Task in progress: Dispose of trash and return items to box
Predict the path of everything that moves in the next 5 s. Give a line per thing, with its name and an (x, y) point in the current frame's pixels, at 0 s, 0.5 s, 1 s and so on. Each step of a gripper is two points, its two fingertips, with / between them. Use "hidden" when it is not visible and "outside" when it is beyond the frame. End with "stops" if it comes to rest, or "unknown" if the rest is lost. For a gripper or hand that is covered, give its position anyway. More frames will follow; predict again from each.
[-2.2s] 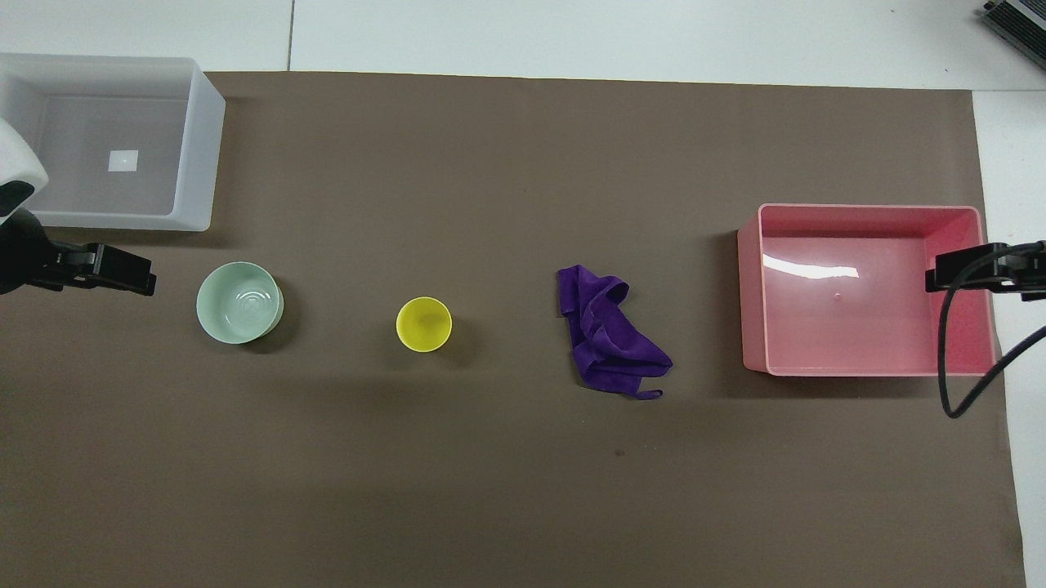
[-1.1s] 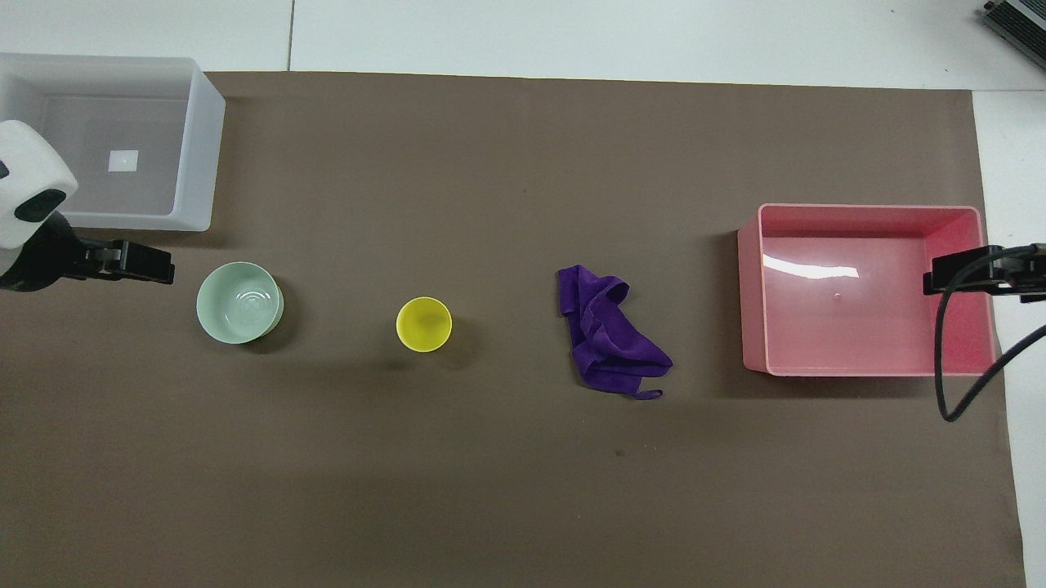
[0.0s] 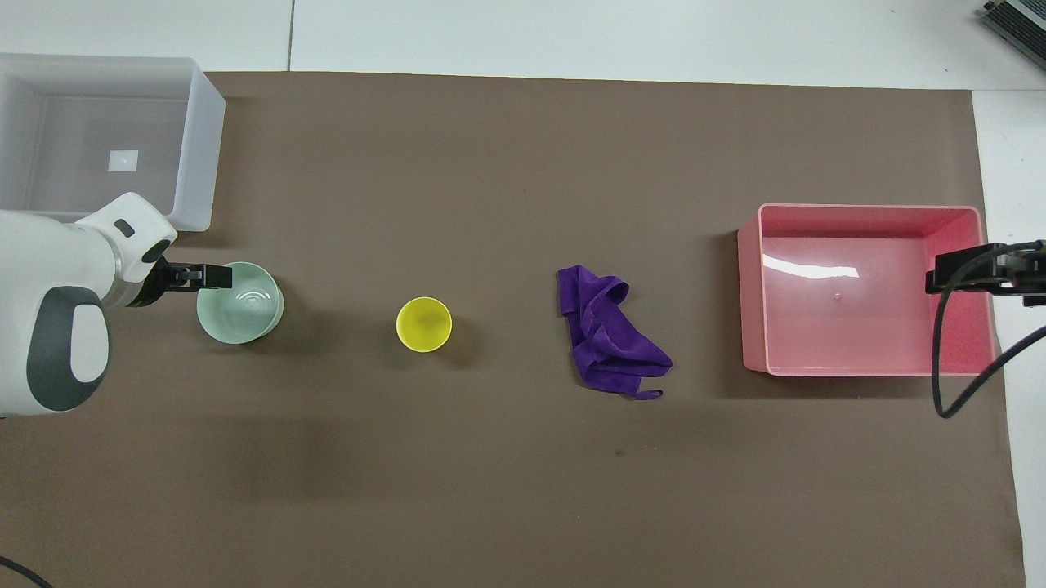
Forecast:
pale green bowl: (239, 302) (239, 302) (243, 292) (209, 250) (155, 201) (112, 143) (97, 114) (101, 116) (111, 132) (111, 140) (110, 142)
purple cloth: (610, 333) (610, 333) (610, 333) (610, 333) (610, 333) (610, 333) (610, 333) (609, 332) (613, 322) (640, 294) (722, 266)
robot's left gripper: (224, 277)/(162, 278) (244, 279)/(186, 281) (224, 282)/(211, 282) (181, 259)/(179, 259) (114, 205)/(112, 205) (62, 148)/(60, 149) (60, 119)/(58, 119) (62, 121)/(60, 122) (78, 142)/(75, 142) (77, 144)/(72, 146) (70, 116)/(19, 125)
robot's right gripper: (1026, 295)/(934, 283) (1025, 295)/(933, 283) (976, 295)/(888, 288) (823, 272)/(749, 274) (698, 278)/(635, 285) (640, 300)/(583, 312) (639, 322)/(584, 334) (621, 334)/(593, 341) (616, 322)/(612, 323) (647, 301)/(642, 301) (734, 278)/(727, 277)

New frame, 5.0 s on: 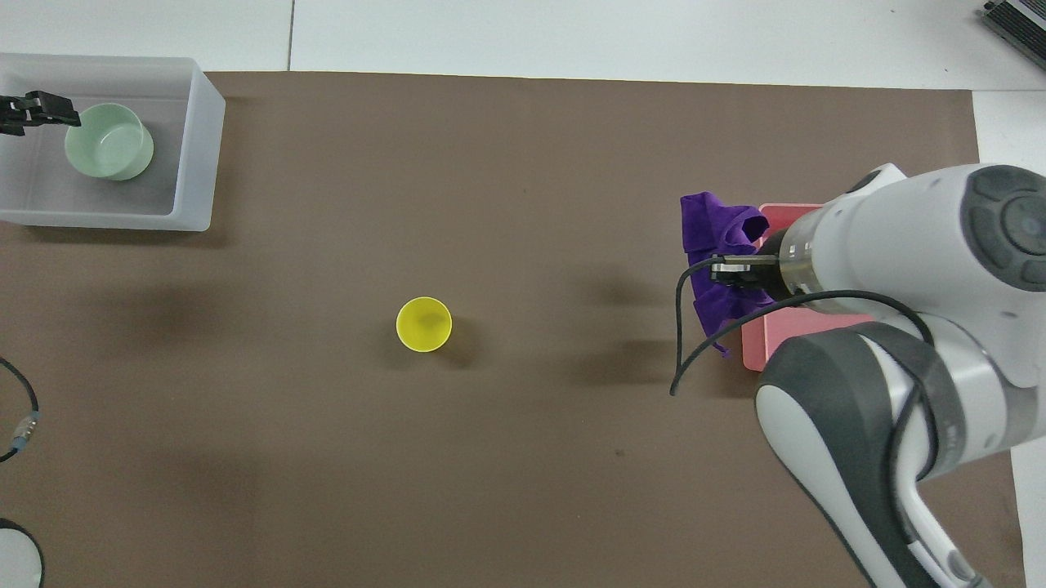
yellow cup: (423, 323) (423, 323) (423, 323) (423, 323) (423, 323) (423, 323) (420, 314) (363, 265) (231, 193) (118, 146) (90, 130)
purple cloth: (726, 265) (845, 260) (886, 252) (843, 265) (824, 287) (823, 300) (826, 308) stops
robot's left gripper: (69, 115)/(16, 124) (125, 120)/(55, 121) (251, 194)/(184, 187) (351, 258)/(289, 244) (403, 309)/(345, 291) (417, 317)/(369, 303) (399, 310)/(396, 309) (363, 264)/(360, 264) (199, 189)/(196, 189) (62, 139)/(59, 140) (47, 129)/(44, 130)
robot's right gripper: (740, 277)/(734, 277) (870, 276)/(863, 277) (922, 266)/(915, 268) (871, 278)/(866, 280) (851, 296)/(844, 298) (867, 292)/(831, 304) (899, 267)/(835, 279) (888, 271)/(820, 267) (962, 269)/(880, 263) (1018, 280)/(925, 273) outside/(952, 278)

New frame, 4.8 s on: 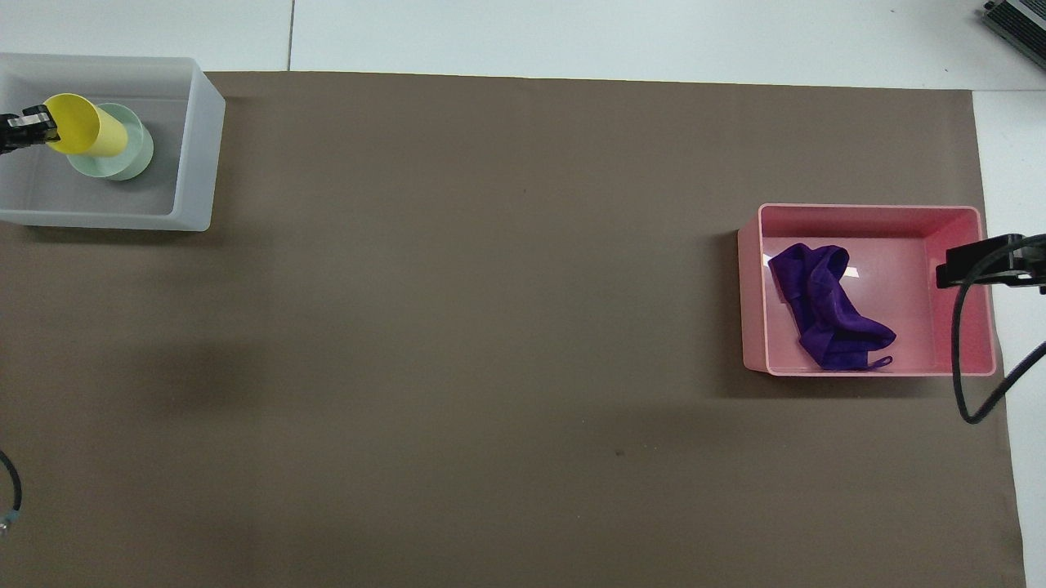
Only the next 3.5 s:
yellow cup: (85, 126) (96, 137) (97, 146) stops
robot's left gripper: (46, 129)/(44, 130) (67, 147)/(65, 148) (78, 142)/(54, 151) (96, 113)/(25, 117) (180, 172)/(105, 163) (157, 213)/(75, 201) (138, 226)/(51, 213) (138, 242)/(51, 229)
robot's right gripper: (1043, 282)/(946, 277) outside/(951, 280) (1041, 295)/(946, 290) (1039, 297)/(945, 292) (1040, 298)/(945, 292) outside/(952, 293) (1041, 306)/(946, 300) (1036, 309)/(942, 304)

